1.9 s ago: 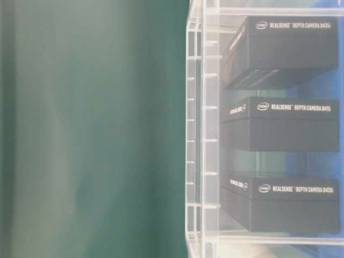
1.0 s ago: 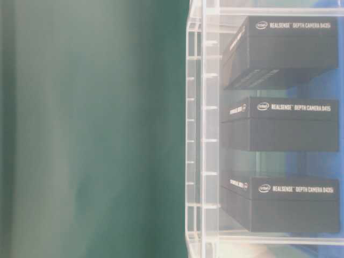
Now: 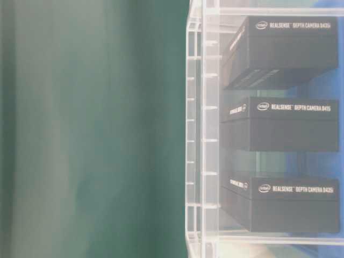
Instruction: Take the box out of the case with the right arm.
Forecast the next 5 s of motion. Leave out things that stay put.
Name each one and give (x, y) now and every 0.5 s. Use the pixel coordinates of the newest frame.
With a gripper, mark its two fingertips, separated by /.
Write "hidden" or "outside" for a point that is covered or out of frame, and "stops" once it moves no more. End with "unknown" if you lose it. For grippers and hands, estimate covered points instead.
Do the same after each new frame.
robot's right gripper: outside outside outside outside outside outside outside outside outside (122, 102)/(132, 43) (120, 165)/(134, 104)

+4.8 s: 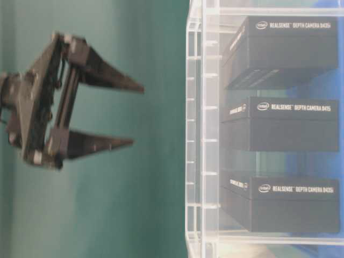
robot's right gripper: (125, 149)/(137, 88) (119, 165)/(133, 104) (120, 164)/(133, 103) (120, 164)/(133, 103) (121, 161)/(133, 100) (127, 163)/(138, 101) (180, 165)/(187, 103) (238, 160)/(244, 98) (252, 163)/(259, 100) (254, 155)/(260, 108) (252, 153)/(256, 106)

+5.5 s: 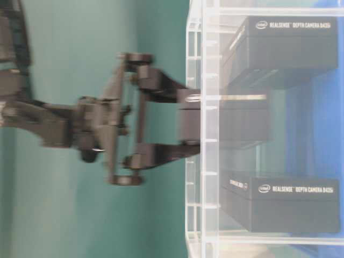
black RealSense D415 box: (225, 118) (124, 120) (120, 121) (116, 121) (116, 118) (116, 118) (114, 117) (111, 116) (109, 115) (86, 96) (70, 72)
robot's right gripper: (198, 149)/(201, 103) (113, 149)/(118, 104) (104, 149)/(108, 104) (104, 149)/(108, 104) (104, 146)/(108, 101) (104, 146)/(108, 101) (104, 146)/(108, 101) (104, 146)/(108, 101) (98, 147)/(102, 97) (77, 142)/(83, 76) (50, 125)/(62, 38)

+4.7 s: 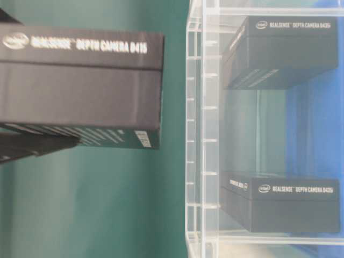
black RealSense D415 box: (75, 86) (67, 62) (83, 55) (263, 60) (319, 70) (325, 80) (328, 86) stops
robot's right gripper: (65, 138)/(74, 62) (52, 125)/(63, 40) (59, 120)/(69, 35) (231, 134)/(239, 43) (342, 119)/outside (336, 136)/outside (336, 136)/outside (212, 134)/(228, 21) (166, 127)/(178, 16) outside outside

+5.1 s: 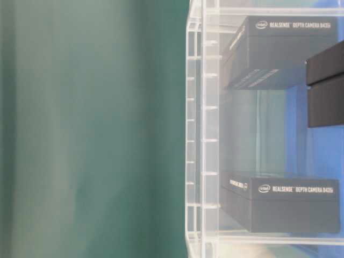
robot's right gripper: outside outside outside outside outside (137, 102)/(149, 43) (131, 206)/(148, 145) (141, 232)/(159, 169) (141, 233)/(160, 166) stops

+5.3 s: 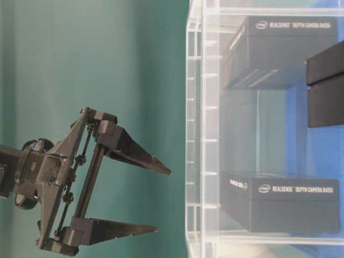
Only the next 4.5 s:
black RealSense D435i box: (282, 203) (282, 203) (282, 203) (282, 203) (282, 202) (283, 202) (283, 202) (283, 200) (229, 198) (151, 195)
robot's right gripper: (143, 233)/(162, 167) (144, 234)/(163, 167) (164, 230)/(180, 164) (217, 232)/(229, 167) (241, 232)/(251, 168) (250, 234)/(261, 169) (254, 228)/(264, 177) (253, 225)/(262, 175) (204, 221)/(211, 173) (125, 214)/(133, 166)

